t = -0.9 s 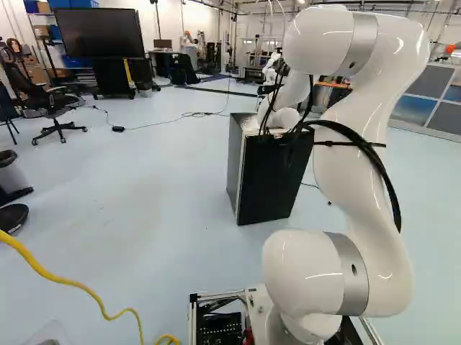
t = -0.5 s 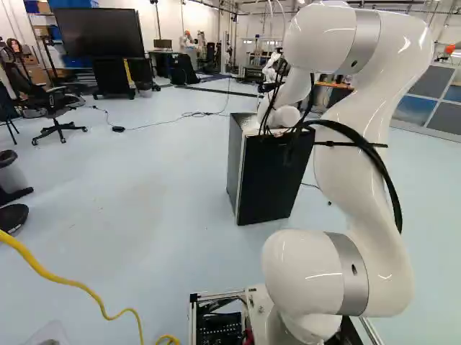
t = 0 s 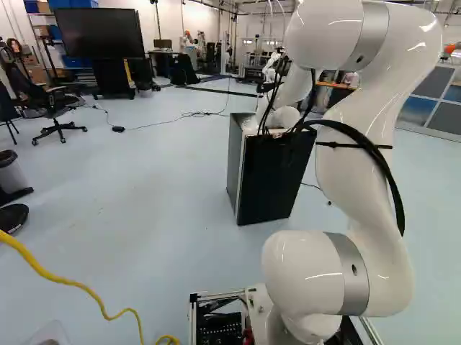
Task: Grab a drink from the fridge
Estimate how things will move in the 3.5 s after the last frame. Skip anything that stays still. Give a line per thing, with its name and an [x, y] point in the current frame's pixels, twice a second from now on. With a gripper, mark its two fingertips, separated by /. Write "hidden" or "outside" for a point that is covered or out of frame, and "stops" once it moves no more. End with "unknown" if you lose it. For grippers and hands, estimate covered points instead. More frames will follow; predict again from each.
red soda can: hidden hidden hidden hidden [251, 142] [254, 150] [256, 156] [256, 157]
robot gripper: [258, 110]/[271, 111] [256, 114]/[269, 115] [252, 120]/[265, 122] [248, 127]/[262, 130] [245, 138]/[259, 141] [246, 147]/[261, 149] [248, 152]/[264, 155] [248, 153]/[264, 156]

